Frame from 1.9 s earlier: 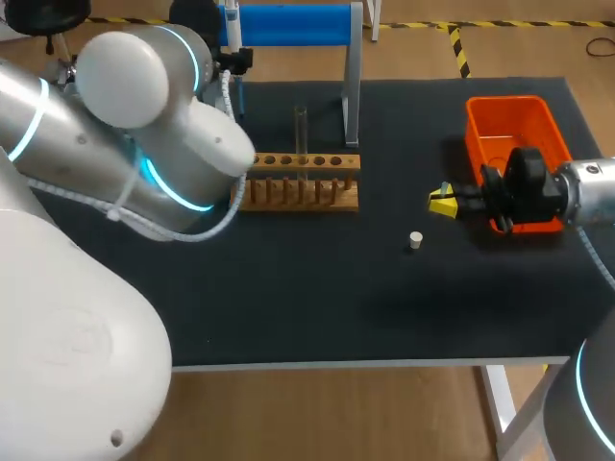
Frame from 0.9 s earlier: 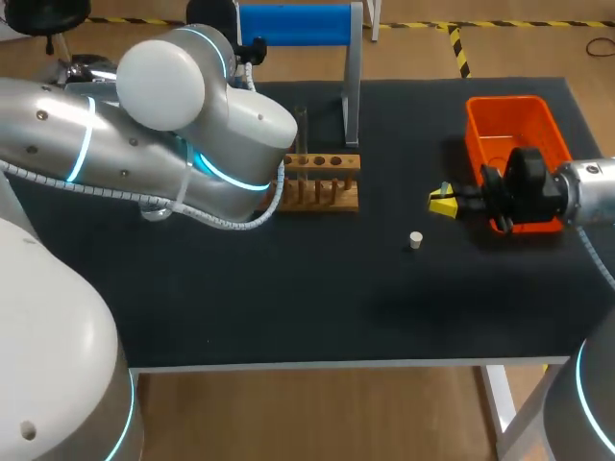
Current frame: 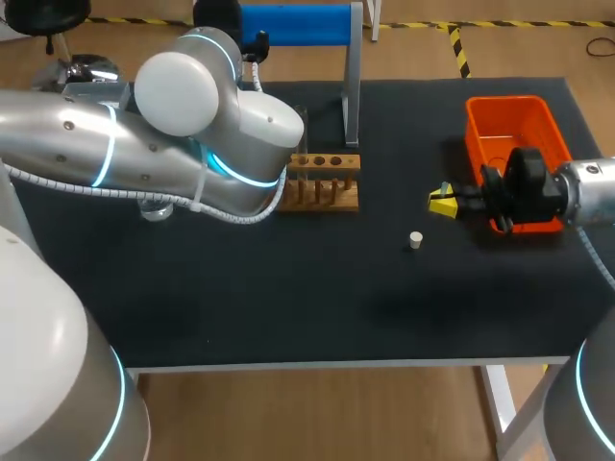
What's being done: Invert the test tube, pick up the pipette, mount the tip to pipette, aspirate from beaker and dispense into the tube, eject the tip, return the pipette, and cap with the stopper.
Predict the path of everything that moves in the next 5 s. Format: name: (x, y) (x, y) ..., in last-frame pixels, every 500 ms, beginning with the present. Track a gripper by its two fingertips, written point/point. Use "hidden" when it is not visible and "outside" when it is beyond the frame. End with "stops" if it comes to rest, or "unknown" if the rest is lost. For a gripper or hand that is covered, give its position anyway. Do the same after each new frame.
white and blue pipette: hidden hidden hidden hidden hidden hidden hidden (220, 35) (210, 35) (195, 35) (190, 35)
robot's left gripper: (211, 32)/(257, 34) (219, 31)/(254, 33) (219, 23)/(251, 25) (217, 22)/(249, 23) (221, 23)/(245, 24) (227, 24)/(239, 25) (226, 3)/(238, 4) outside outside/(221, 3) (191, 5)/(203, 10) (193, 6)/(203, 11)

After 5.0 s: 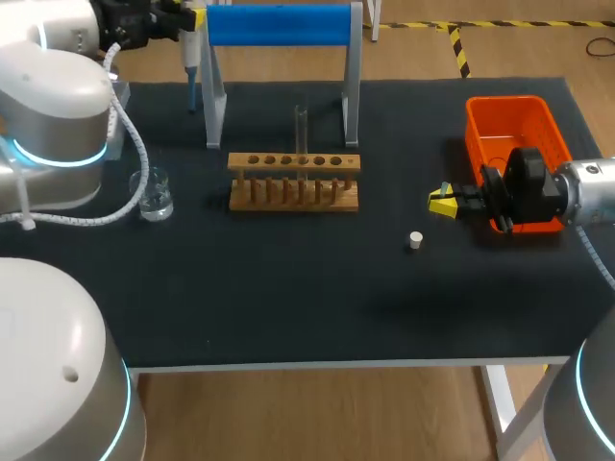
white and blue pipette: (190, 35) (215, 45) (239, 55) (266, 60) (272, 59) (284, 57) (323, 49) (328, 49) (334, 50) stops
robot's left gripper: (193, 6)/(203, 11) (223, 13)/(230, 21) (249, 24)/(253, 34) (278, 32)/(279, 42) (282, 30)/(284, 40) (296, 26)/(297, 36) (336, 12)/(337, 22) (345, 13)/(347, 23) (351, 13)/(352, 24) stops

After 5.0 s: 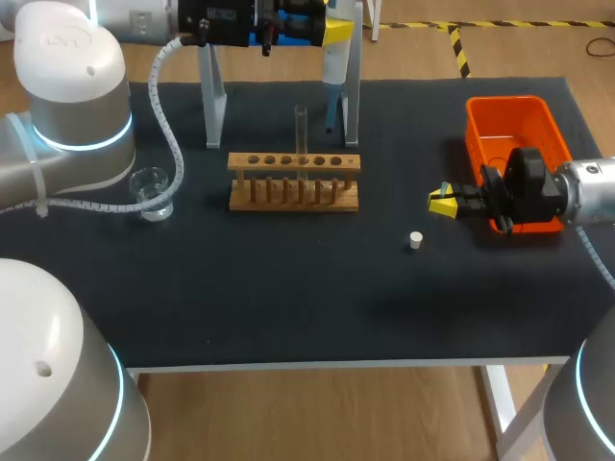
translucent blue pipette tip: (442, 197) (434, 196) (427, 194) (411, 191) (388, 185) (366, 179) (357, 177) (355, 178) (352, 175) (349, 171) (344, 165)
robot's right gripper: (426, 204)/(425, 202) (426, 204)/(425, 202) (422, 206)/(421, 203) (391, 200)/(390, 197) (361, 190)/(360, 187) (345, 185)/(344, 182) (341, 185)/(340, 182) (340, 185)/(340, 182) (339, 185)/(339, 182) (336, 179)/(336, 176) (330, 172)/(330, 170)

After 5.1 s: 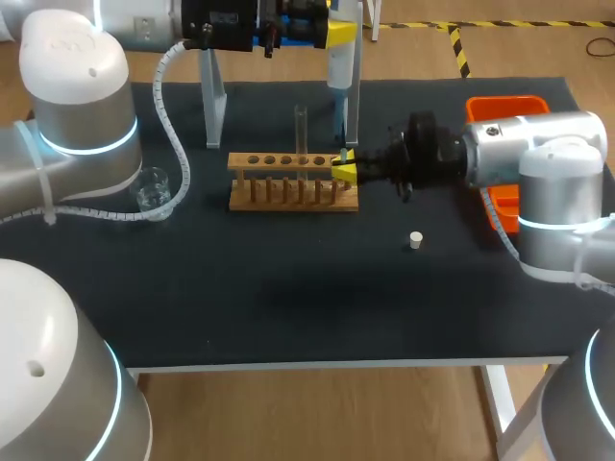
translucent blue pipette tip: (343, 164) (339, 162) (338, 163) (337, 160) (337, 156) (337, 153) (337, 152) stops
robot's right gripper: (329, 171)/(328, 168) (324, 169)/(324, 166) (323, 170)/(323, 167) (322, 166)/(322, 164) (321, 163)/(321, 160) (320, 160)/(320, 157) stops

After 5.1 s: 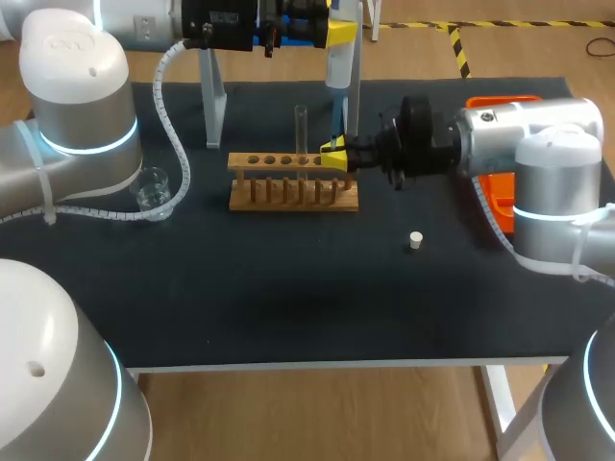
white and blue pipette: (340, 54) (340, 53) (340, 49) (342, 40) (340, 51) (340, 53) (340, 53) (340, 53) (290, 51) (218, 57) (162, 64)
translucent blue pipette tip: (332, 150) (332, 149) (332, 145) (334, 134) (333, 145) (332, 148) (332, 148) (332, 148) (287, 148) (224, 151) (175, 154)
robot's left gripper: (356, 16)/(357, 26) (356, 14)/(357, 24) (356, 12)/(358, 22) (357, 4)/(359, 14) (356, 15)/(358, 25) (356, 15)/(357, 25) (356, 15)/(357, 25) (356, 15)/(357, 25) (298, 14)/(302, 24) (220, 25)/(224, 34) (160, 34)/(165, 43)
robot's right gripper: (317, 157)/(317, 155) (317, 156)/(317, 153) (317, 150)/(317, 148) (319, 137)/(319, 134) (323, 155)/(321, 138) (362, 202)/(353, 160) (386, 215)/(376, 172) stops

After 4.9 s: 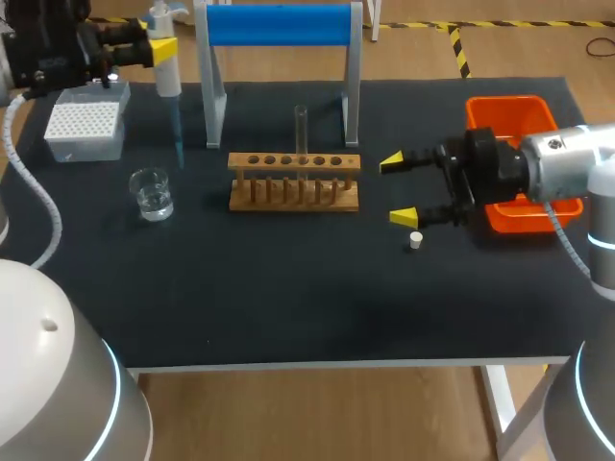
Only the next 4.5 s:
white and blue pipette: (167, 63) (142, 66) (129, 68) (124, 70) stops
translucent blue pipette tip: (180, 155) (158, 153) (147, 152) stops
robot's left gripper: (169, 32)/(174, 41) (140, 40)/(146, 49) (126, 41)/(132, 51) stops
robot's right gripper: (385, 215)/(376, 172) (385, 215)/(376, 172) (385, 215)/(376, 172) (385, 215)/(376, 172) (385, 215)/(376, 172) (385, 215)/(376, 172) (342, 222)/(338, 181) (277, 223)/(281, 183) (235, 218)/(246, 179) (202, 219)/(215, 181)

